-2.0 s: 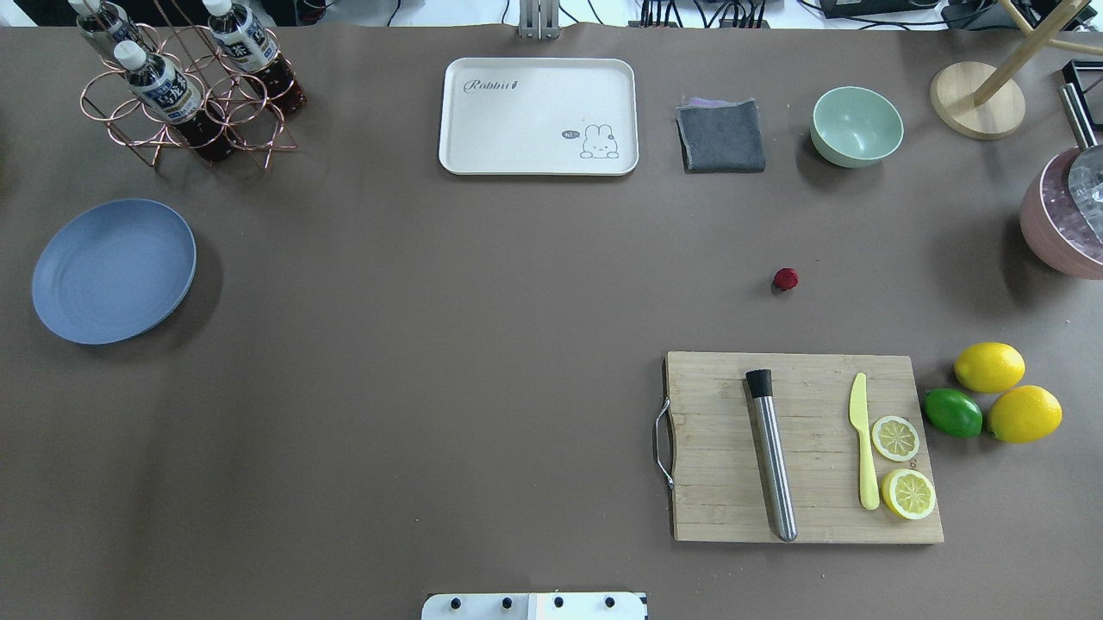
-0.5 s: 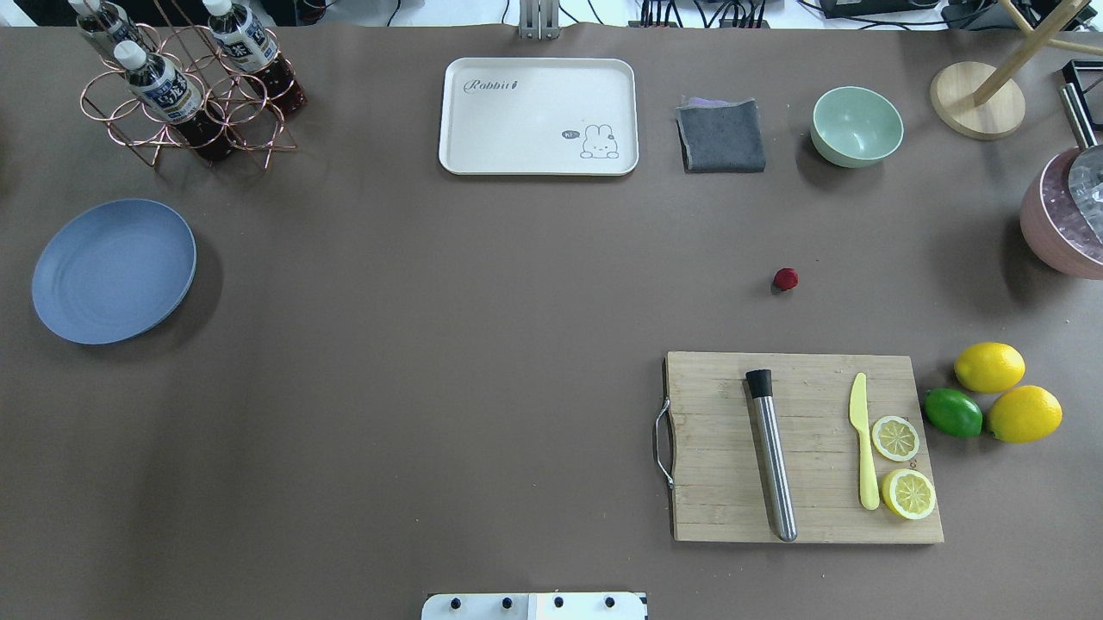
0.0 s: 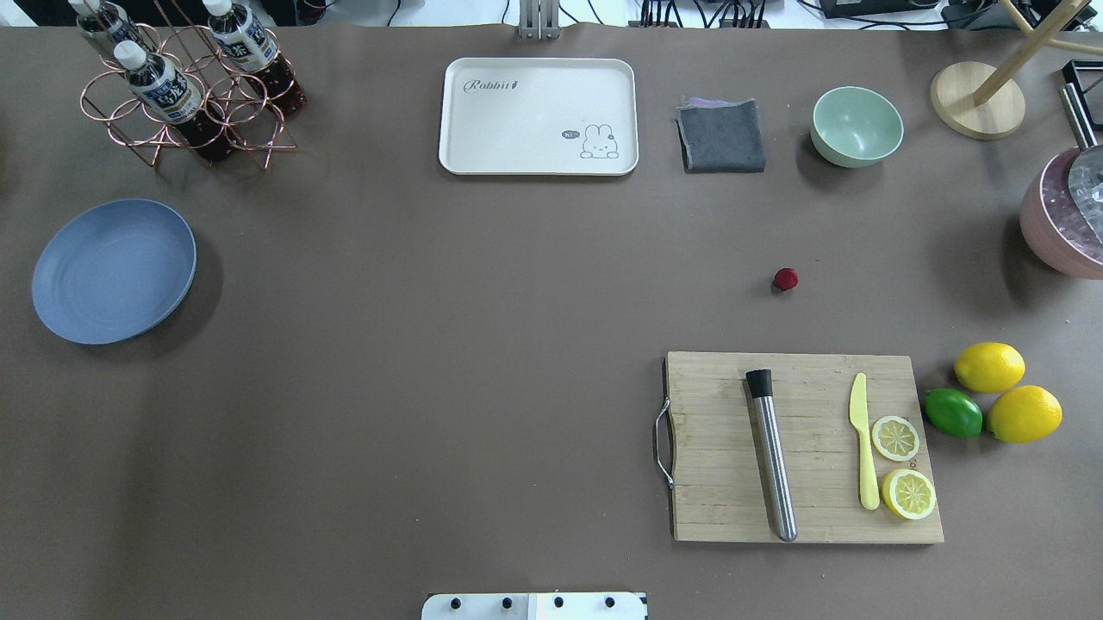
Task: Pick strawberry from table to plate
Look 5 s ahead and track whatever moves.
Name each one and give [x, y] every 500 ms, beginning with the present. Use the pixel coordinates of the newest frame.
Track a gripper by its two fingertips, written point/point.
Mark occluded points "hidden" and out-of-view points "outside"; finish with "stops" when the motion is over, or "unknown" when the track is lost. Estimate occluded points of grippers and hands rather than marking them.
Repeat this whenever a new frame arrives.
blue plate: [114, 270] [114, 270] [114, 270] [114, 270] [114, 270] [114, 270] [128, 266] [151, 259] [227, 231] [391, 239] [490, 276]
robot's left gripper: outside outside outside outside/[51, 229] [16, 237]/[60, 244] [33, 253]/[70, 259] [47, 260]/[70, 265] [74, 254]/[77, 254] [151, 224]/[153, 224] [326, 241]/[328, 240] [425, 281]/[427, 281]
robot's right gripper: outside outside [1013, 200]/[1080, 185] [921, 201]/[988, 189] [906, 200]/[973, 187] [901, 200]/[968, 187] [898, 199]/[965, 186] [898, 200]/[965, 186] [899, 203]/[966, 189] stops

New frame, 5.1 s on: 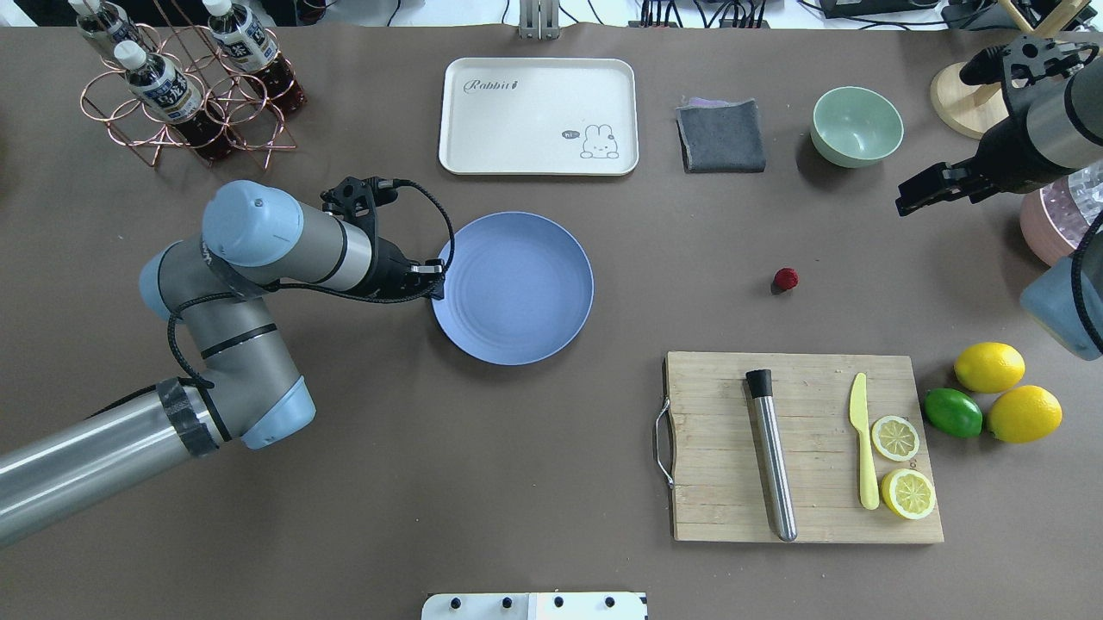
red strawberry: [786, 279] [786, 279] [786, 279] [786, 279] [786, 279] [786, 279] [786, 279] [786, 279] [785, 279] [773, 277] [679, 268]
robot's left gripper: [437, 291]/[439, 291] [437, 296]/[456, 293] [336, 251]/[387, 240] [104, 234]/[154, 234] outside outside outside stops
robot's right gripper: [903, 208]/[970, 196] [900, 208]/[967, 196] [883, 216]/[949, 205] [840, 224]/[906, 214] [802, 242]/[865, 231] [778, 262]/[838, 252] [761, 276]/[815, 268] [763, 283]/[809, 277] [766, 283]/[805, 278] [766, 278]/[786, 276] [697, 262]/[719, 263]

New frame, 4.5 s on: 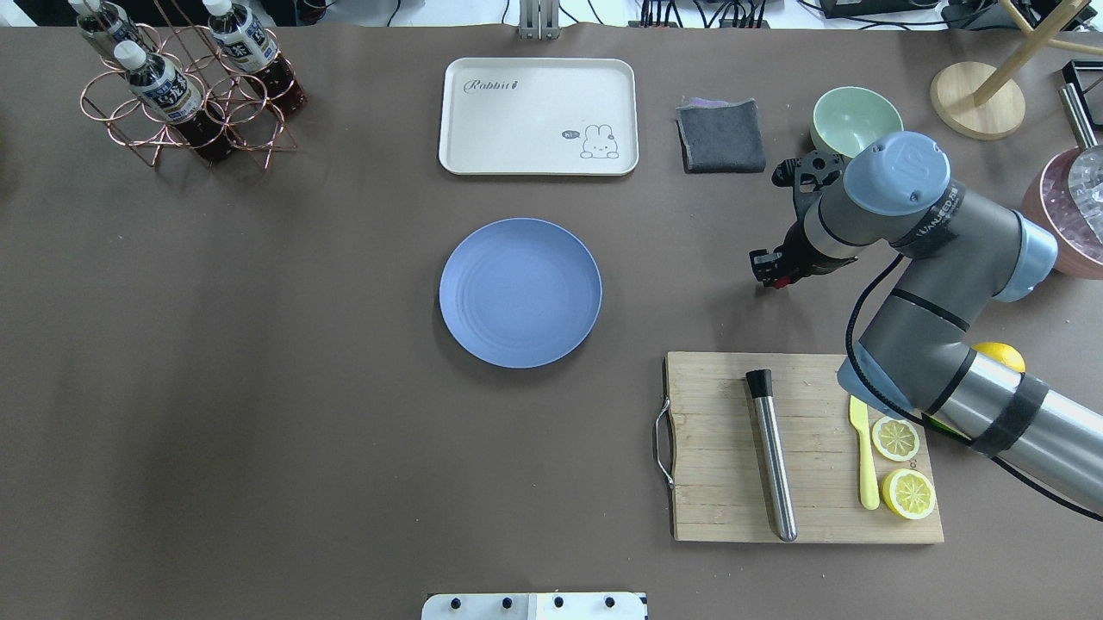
red strawberry: [781, 277] [687, 269] [593, 261] [528, 259] [529, 271] [530, 283] stops
robot's right gripper: [768, 279]/[788, 277] [707, 263]/[729, 264] [578, 254]/[601, 258] [515, 258]/[537, 262] [514, 291]/[535, 294] [519, 289]/[542, 291] [505, 259]/[566, 265] [598, 196]/[665, 199] [838, 136]/[909, 124] [1074, 168]/outside outside

